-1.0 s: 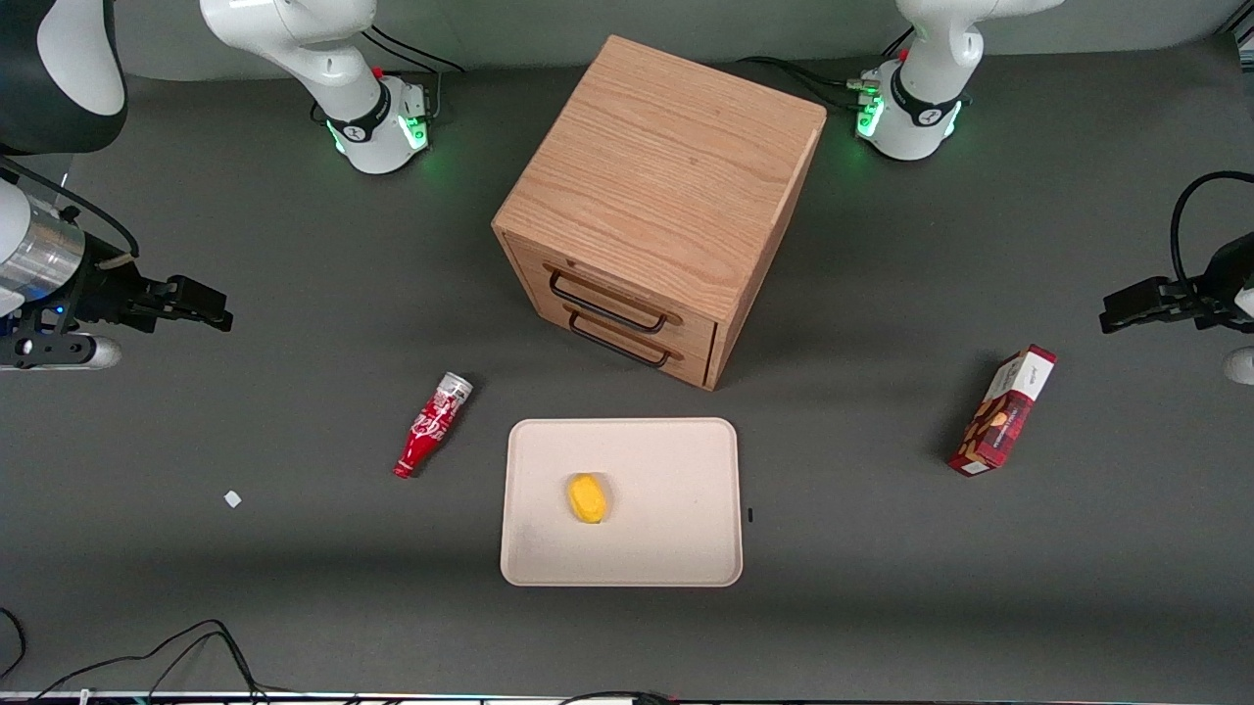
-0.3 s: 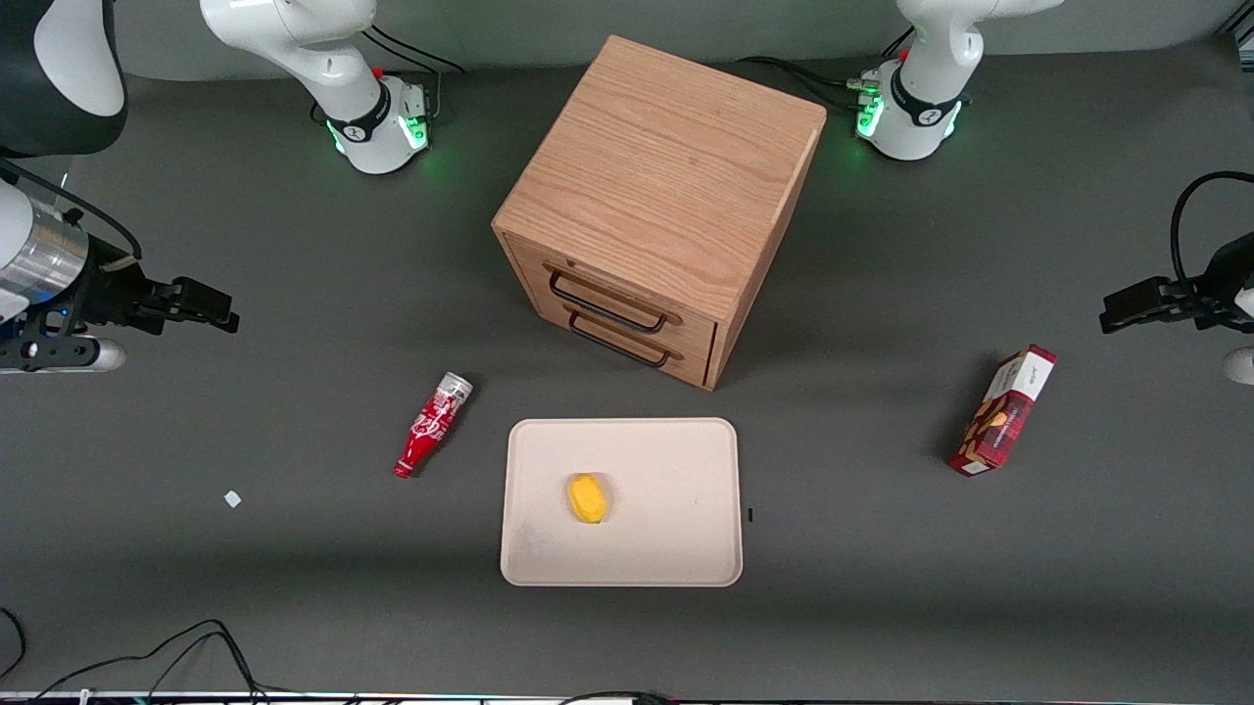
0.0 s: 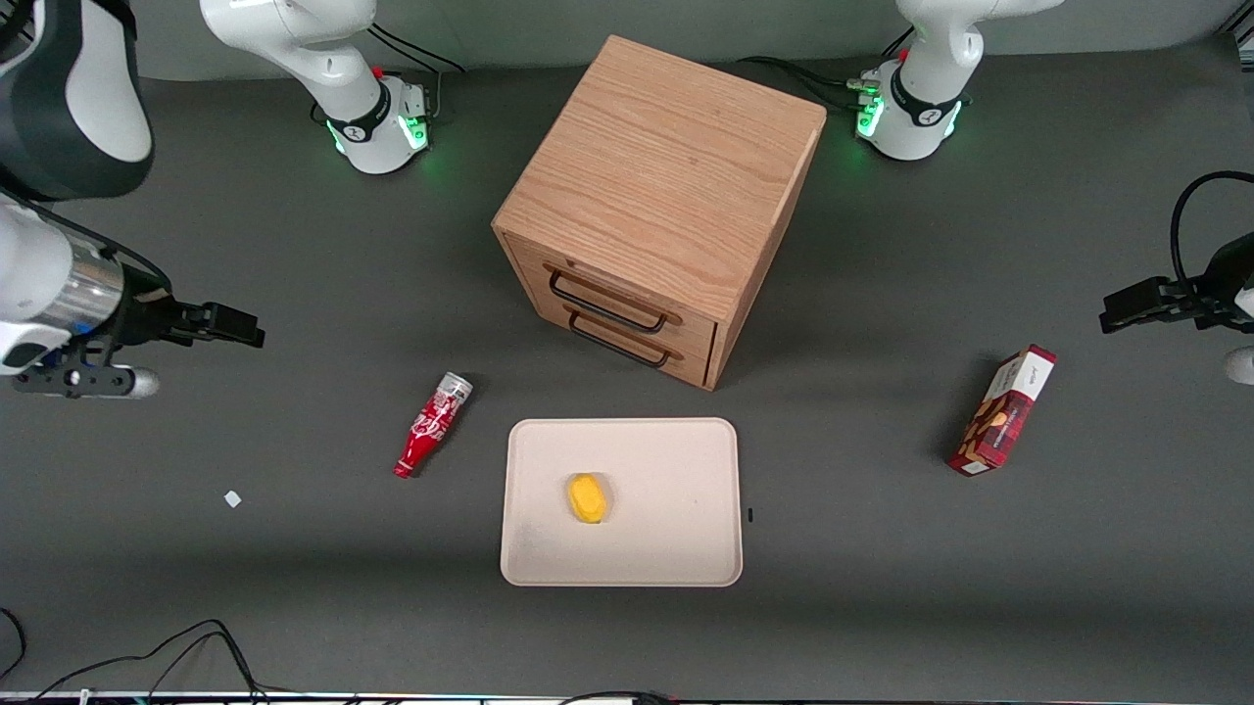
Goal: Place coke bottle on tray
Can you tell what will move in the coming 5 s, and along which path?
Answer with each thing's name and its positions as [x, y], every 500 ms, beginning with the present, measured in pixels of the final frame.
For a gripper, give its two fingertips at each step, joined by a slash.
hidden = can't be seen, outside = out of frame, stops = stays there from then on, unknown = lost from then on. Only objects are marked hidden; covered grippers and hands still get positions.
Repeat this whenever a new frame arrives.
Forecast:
red coke bottle: [433, 423] [433, 423] [433, 423] [433, 423] [433, 423] [434, 424] [435, 425] [434, 425] [400, 422] [381, 436] [394, 461]
gripper: [196, 339]/[260, 341] [297, 369]/[355, 386] [356, 395]/[407, 417] [390, 409]/[435, 432] [412, 410]/[455, 433] [418, 411]/[460, 434] [426, 417]/[454, 432] [427, 419]/[451, 432] [389, 410]/[417, 424] [317, 390]/[350, 406] [387, 455]/[420, 469]

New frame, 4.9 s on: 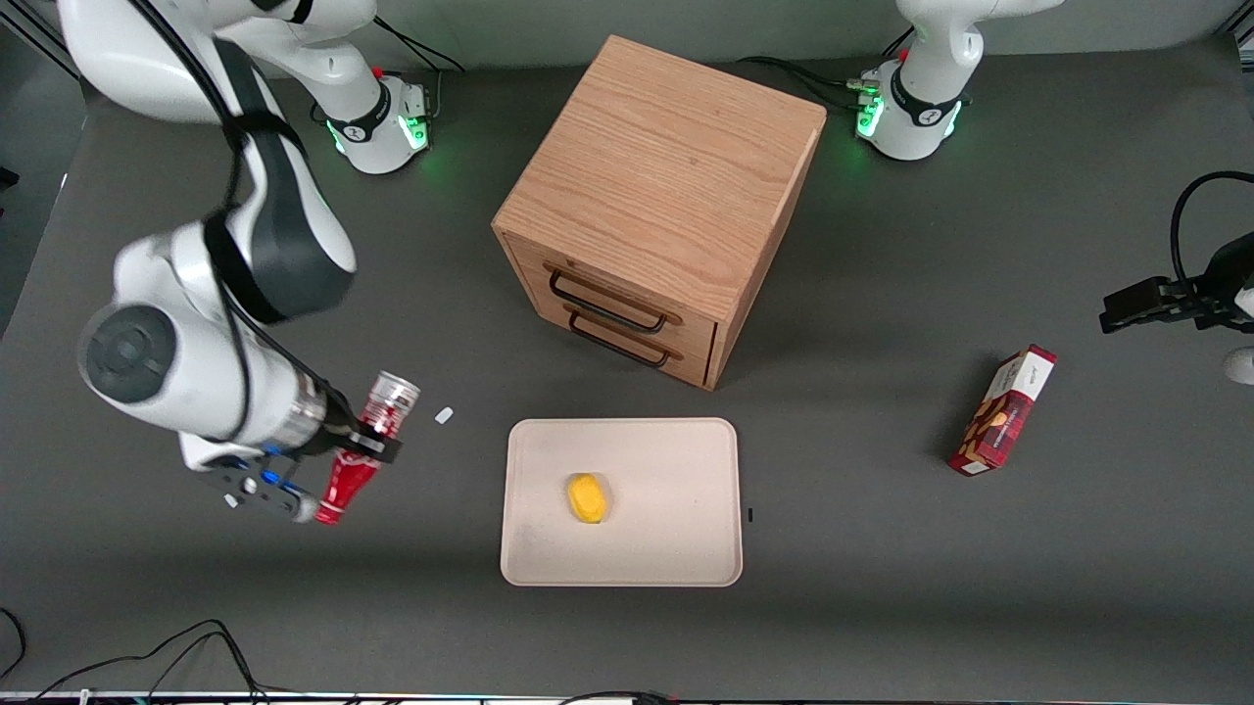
red coke bottle: [366, 446] [473, 502] [510, 509] [518, 509] stops
gripper: [361, 437]/[395, 451] [460, 493]/[493, 501] [499, 501]/[531, 504] [509, 502]/[540, 503] [509, 501]/[540, 502] [506, 506]/[545, 506] [495, 508]/[547, 508] [457, 502]/[514, 504] [340, 443]/[402, 453] [273, 379]/[336, 389] [248, 311]/[313, 317]

